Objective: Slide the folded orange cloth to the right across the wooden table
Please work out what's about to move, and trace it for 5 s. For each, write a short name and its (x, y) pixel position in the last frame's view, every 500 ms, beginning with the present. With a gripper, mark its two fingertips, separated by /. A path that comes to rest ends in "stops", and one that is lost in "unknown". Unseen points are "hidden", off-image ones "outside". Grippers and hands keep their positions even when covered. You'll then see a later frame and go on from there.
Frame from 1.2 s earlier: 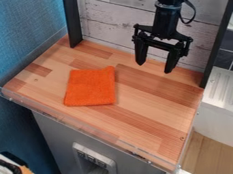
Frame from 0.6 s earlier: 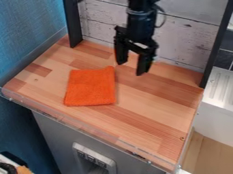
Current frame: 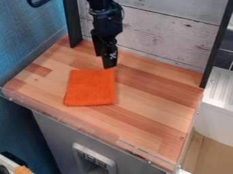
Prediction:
folded orange cloth: (91, 87) (91, 87) (91, 87) (91, 87) (91, 87) (91, 87) (92, 87) (95, 87) (99, 86) (102, 84) (104, 82)
black robot gripper: (99, 56)/(109, 68) (92, 54)/(96, 65) (93, 58)/(95, 70) (94, 62)/(95, 74) (96, 66)/(94, 79) (95, 73)/(95, 83) (94, 79)/(95, 86) (95, 80)/(97, 85) (98, 77)/(100, 81) (103, 75)/(103, 79) (106, 73)/(104, 78)

